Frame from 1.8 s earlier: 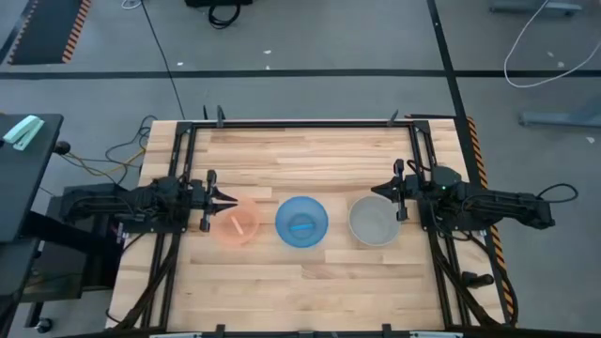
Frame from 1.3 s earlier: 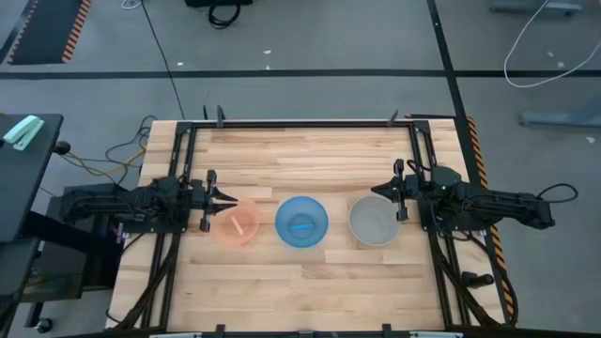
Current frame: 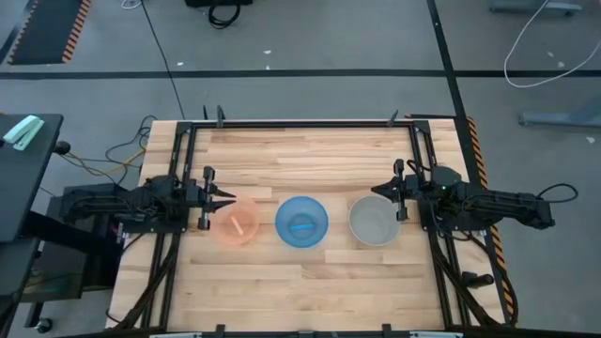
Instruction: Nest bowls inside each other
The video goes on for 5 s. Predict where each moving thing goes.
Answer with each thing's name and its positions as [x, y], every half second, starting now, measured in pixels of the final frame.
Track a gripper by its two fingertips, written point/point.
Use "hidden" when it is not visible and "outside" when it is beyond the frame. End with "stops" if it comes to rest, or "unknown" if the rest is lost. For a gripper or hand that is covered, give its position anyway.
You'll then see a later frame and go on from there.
robot's left gripper: [236, 196]/[235, 200] [233, 194]/[233, 197] [232, 173]/[232, 175] [230, 169]/[231, 172] [225, 162]/[227, 166] [223, 160]/[226, 164] [223, 160]/[225, 164] [215, 152]/[218, 154] [213, 150]/[217, 153] [214, 151]/[217, 154] [214, 155]/[218, 158]
robot's right gripper: [370, 189]/[370, 188] [370, 189]/[370, 188] [372, 186]/[372, 185] [372, 180]/[372, 179] [375, 169]/[377, 163] [372, 169]/[376, 165] [363, 172]/[367, 167] [318, 172]/[322, 166] [278, 191]/[280, 184] [267, 199]/[270, 193] [255, 218]/[256, 211]

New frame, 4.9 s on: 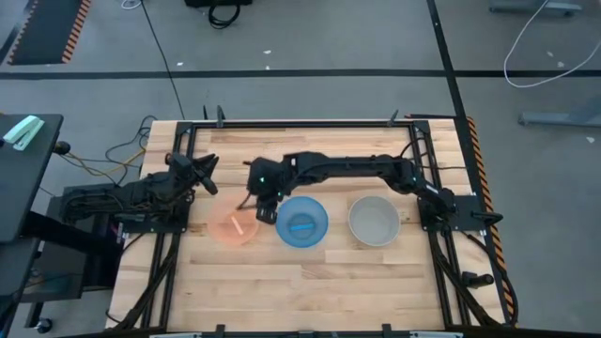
translucent orange bowl: [234, 221] [234, 221] [234, 221] [234, 221] [234, 221] [222, 225] [217, 226] stops
translucent blue bowl: [301, 222] [301, 222] [301, 222] [301, 222] [301, 222] [301, 222] [301, 222] [301, 222] [301, 222] [301, 222] [315, 227]
robot's left gripper: [214, 155]/[218, 157] [214, 157]/[218, 159] [214, 166]/[217, 168] [214, 167]/[217, 168] [214, 167]/[217, 168] [215, 168]/[218, 169] [218, 173]/[220, 174] [220, 182]/[221, 182] [218, 178]/[219, 178] [212, 166]/[213, 167] [212, 166]/[213, 166]
robot's right gripper: [256, 210]/[258, 203] [256, 213]/[257, 206] [258, 212]/[259, 205] [259, 212]/[260, 205] [256, 212]/[257, 206] [255, 212]/[256, 206] [262, 214]/[263, 207] [285, 214]/[285, 208] [250, 207]/[250, 202] [241, 217]/[240, 212] [303, 205]/[304, 200]

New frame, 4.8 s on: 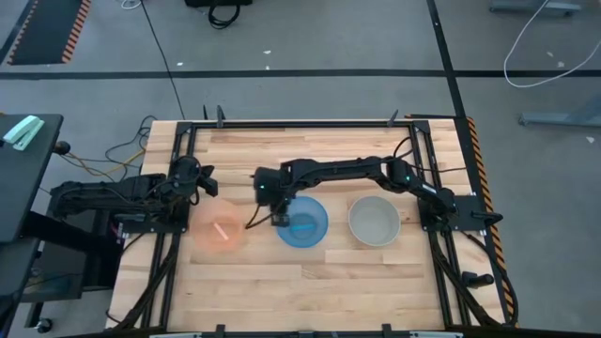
translucent blue bowl: [301, 222] [328, 233] [327, 234] [327, 234] [327, 232] [326, 224] [325, 217] [325, 217] [323, 215] [315, 207] [315, 207]
robot's right gripper: [273, 212]/[273, 207] [306, 197]/[306, 192] [316, 196]/[317, 190] [345, 224]/[345, 218] [335, 223]/[335, 218] [322, 206]/[323, 201] [309, 197]/[309, 192] [320, 207]/[320, 202] [311, 210]/[311, 206] [296, 211]/[296, 207] [324, 212]/[325, 207]

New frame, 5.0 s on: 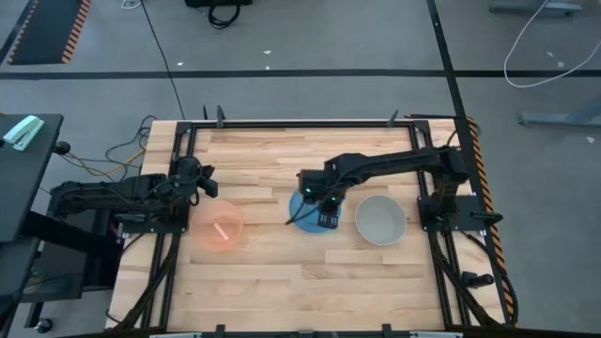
gray bowl: [381, 221] [381, 221] [381, 221] [382, 220] [387, 214] [392, 208] [392, 208] [392, 208] [393, 207] [394, 204] [388, 195]
robot's right gripper: [324, 212]/[325, 207] [351, 231]/[352, 225] [370, 238]/[372, 234] [370, 247]/[372, 243] [370, 242]/[373, 237] [375, 235]/[378, 231] [373, 231]/[375, 227] [377, 227]/[379, 223] [380, 227]/[382, 223] [379, 222]/[381, 219] [377, 215]/[377, 214]

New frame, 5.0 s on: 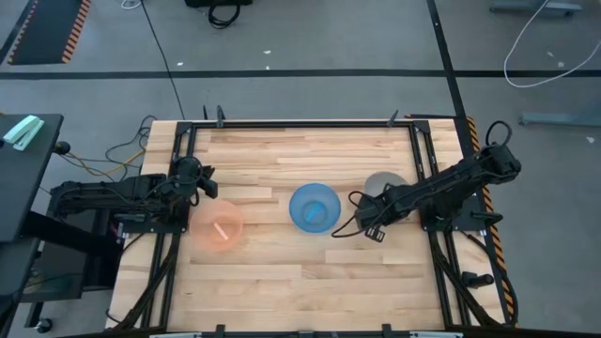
gray bowl: [388, 195] [370, 186] [347, 178] [317, 191] [316, 205] stops
robot's left gripper: [211, 166]/[214, 168] [211, 166]/[214, 168] [211, 166]/[214, 168] [211, 166]/[214, 168] [211, 166]/[214, 168] [211, 166]/[214, 168] [211, 166]/[214, 168] [211, 167]/[214, 168] [211, 166]/[215, 168] [208, 175]/[210, 176] [213, 194]/[214, 195]
robot's right gripper: [377, 215]/[377, 214] [362, 208]/[362, 208] [344, 202]/[344, 202] [317, 215]/[317, 214] [321, 229]/[321, 229] [316, 227]/[315, 225] [316, 225]/[315, 219] [315, 227]/[314, 219] [294, 224]/[293, 217] [286, 210]/[286, 203] [306, 209]/[305, 202]

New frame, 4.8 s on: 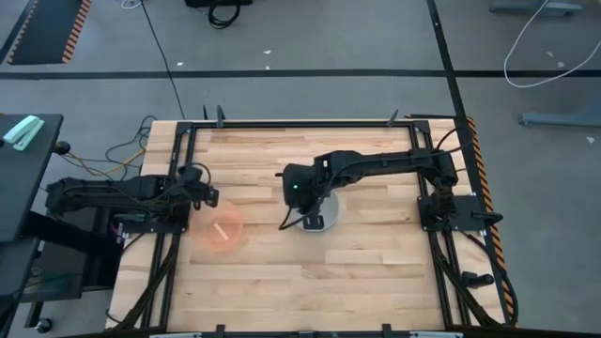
translucent orange bowl: [217, 226] [221, 238] [224, 245] stops
robot's left gripper: [212, 186]/[213, 186] [216, 205]/[216, 205] [226, 214]/[227, 214] [236, 215]/[236, 215] [240, 189]/[240, 189] [233, 166]/[233, 166] [225, 164]/[226, 165] [223, 170]/[224, 171] [224, 171]/[225, 172] [219, 179]/[220, 179] [205, 201]/[206, 202]
robot's right gripper: [299, 213]/[298, 206] [307, 208]/[306, 201] [305, 213]/[305, 206] [284, 245]/[282, 238] [268, 240]/[266, 235] [256, 250]/[254, 245] [246, 257]/[245, 254] [245, 261]/[244, 259] [248, 254]/[248, 253] [246, 240]/[246, 239] [264, 238]/[264, 238]

